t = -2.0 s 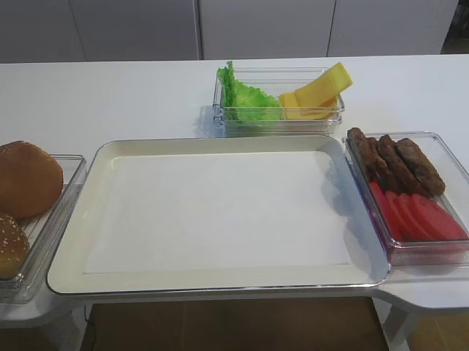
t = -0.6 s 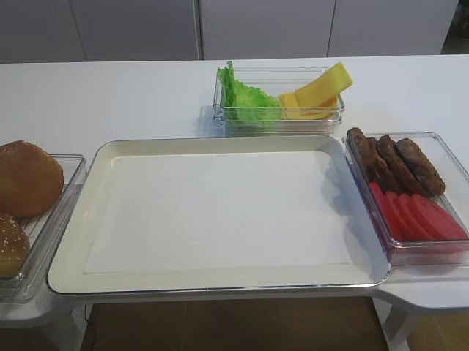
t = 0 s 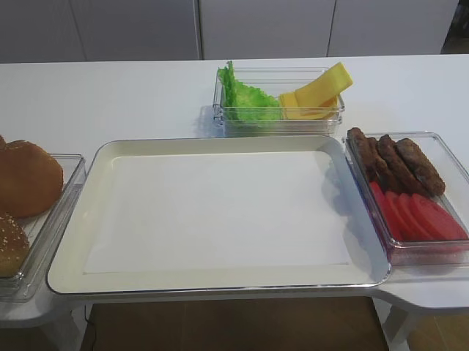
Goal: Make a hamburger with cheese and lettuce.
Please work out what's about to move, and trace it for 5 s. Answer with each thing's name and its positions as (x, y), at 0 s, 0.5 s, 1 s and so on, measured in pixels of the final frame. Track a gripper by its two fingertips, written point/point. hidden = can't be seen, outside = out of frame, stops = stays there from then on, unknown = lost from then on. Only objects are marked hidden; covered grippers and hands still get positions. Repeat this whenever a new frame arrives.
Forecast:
bottom bun half: (0, 145) hidden (6, 103) (87, 116) (160, 144) (193, 166) (204, 175) (209, 180) (213, 183) stops
robot's left gripper: outside outside outside (36, 63)/(48, 71) (153, 92)/(162, 103) (188, 121)/(196, 131) (197, 134)/(204, 144) (206, 138)/(213, 147) (206, 137)/(215, 148) (209, 136)/(219, 149) (211, 138)/(218, 147)

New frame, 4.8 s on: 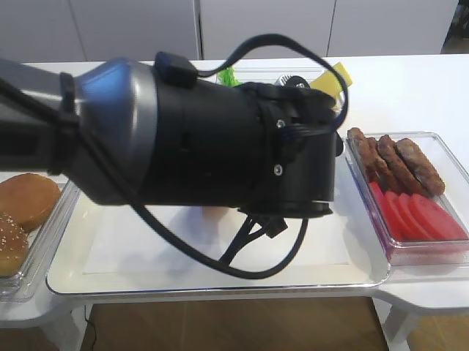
bottom bun half: (215, 184) (216, 184) (217, 189) (218, 192) (218, 192) (219, 193) (220, 196) (221, 200) (222, 208) stops
robot's left gripper: (210, 138)/(219, 148) (212, 134)/(218, 142) (213, 139)/(220, 146) (211, 143)/(218, 151) (210, 142)/(219, 152) (211, 142)/(225, 158) (211, 147)/(231, 169) (213, 151)/(236, 176) (217, 154)/(247, 185) (244, 127)/(277, 159) (194, 119)/(228, 140)

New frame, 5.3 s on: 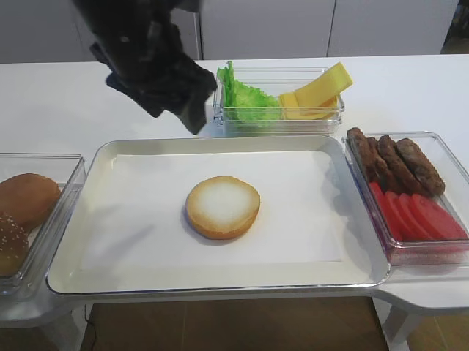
robot's left gripper: (140, 99)/(173, 110) (38, 73)/(71, 74) outside/(19, 31) outside outside stops

